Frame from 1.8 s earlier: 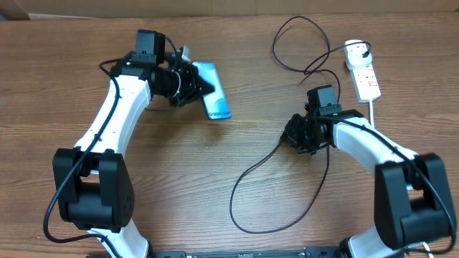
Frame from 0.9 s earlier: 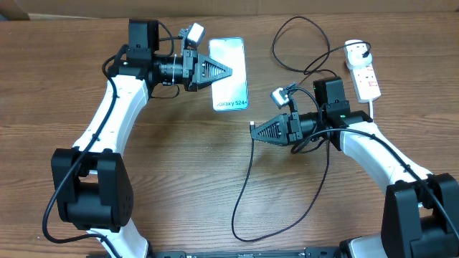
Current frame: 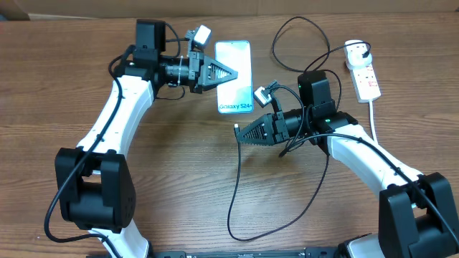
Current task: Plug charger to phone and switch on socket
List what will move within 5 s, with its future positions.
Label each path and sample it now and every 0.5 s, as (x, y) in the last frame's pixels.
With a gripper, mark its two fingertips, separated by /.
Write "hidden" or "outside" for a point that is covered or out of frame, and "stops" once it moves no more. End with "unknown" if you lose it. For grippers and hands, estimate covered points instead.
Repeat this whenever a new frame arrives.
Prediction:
black charger cable plug: (237, 132) (237, 128) (237, 125) stops
robot's right gripper: (238, 138)/(238, 138) (238, 135)/(238, 135) (237, 131)/(237, 131) stops

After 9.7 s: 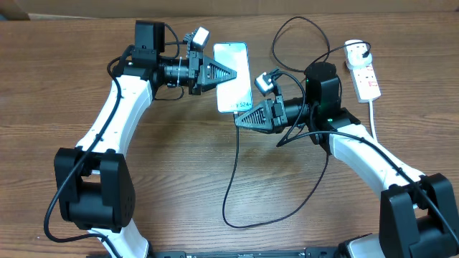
Galaxy smartphone: (232, 77) (232, 77) (232, 77) (232, 77) (232, 78) (232, 79) (232, 79) (232, 81) (229, 83) (222, 82) (215, 82)
black charger cable plug: (236, 118) (236, 118) (236, 118) (236, 118) (236, 119) (236, 120) (236, 120) (237, 122) (235, 123) (230, 121) (225, 119)
robot's left gripper: (236, 76)/(236, 76) (236, 76)/(236, 76) (235, 76)/(235, 76) (235, 76)/(235, 76) (235, 76)/(235, 76) (235, 79)/(235, 79) (235, 79)/(235, 79) (235, 82)/(235, 82) (239, 86)/(239, 86) (229, 80)/(229, 80) (216, 80)/(216, 80)

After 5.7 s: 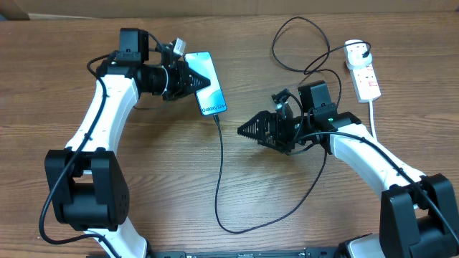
Galaxy smartphone: (205, 83) (228, 82) (230, 94) (231, 98) (228, 101) (226, 104) stops
black charger cable plug: (217, 118) (237, 117) (238, 124) (240, 128) (237, 130) (233, 132) stops
robot's left gripper: (208, 83)/(208, 83) (230, 83)/(230, 83) (232, 94)/(233, 94) (233, 98)/(233, 97) (228, 104)/(230, 102) (217, 106)/(223, 101) (207, 111)/(216, 103) (167, 87)/(198, 79) (125, 92)/(166, 85) stops
robot's right gripper: (241, 133)/(258, 141) (251, 148)/(274, 154) (252, 150)/(276, 156) (252, 150)/(276, 155) (252, 150)/(276, 155) (252, 151)/(277, 156) (252, 151)/(277, 156) (253, 151)/(277, 156) (274, 100)/(303, 109) (382, 56)/(411, 81) (389, 47)/(415, 70)

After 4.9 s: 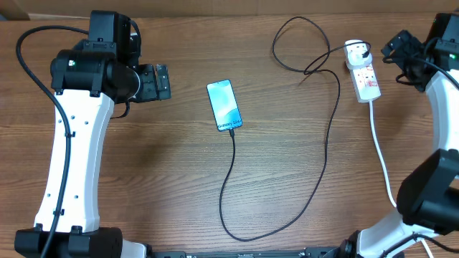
robot's right gripper: (390, 48)/(415, 72) (382, 61)/(410, 81) (379, 61)/(405, 80) (372, 69)/(398, 87) (372, 68)/(398, 86) (373, 71)/(398, 89) (372, 69)/(397, 87) (369, 70)/(395, 87) (377, 68)/(397, 91) stops

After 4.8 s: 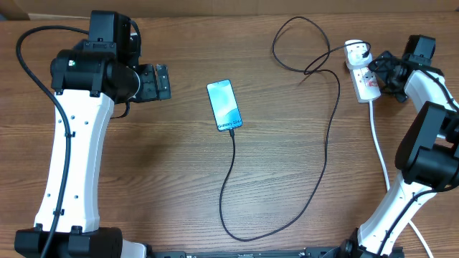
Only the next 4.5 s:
robot's right gripper: (376, 67)/(398, 88) (375, 69)/(397, 90) (374, 69)/(396, 89) (373, 69)/(395, 89) (372, 70)/(395, 89) (371, 70)/(394, 89) (369, 70)/(393, 88) (368, 71)/(391, 89) (387, 47)/(412, 69) (384, 60)/(410, 85)

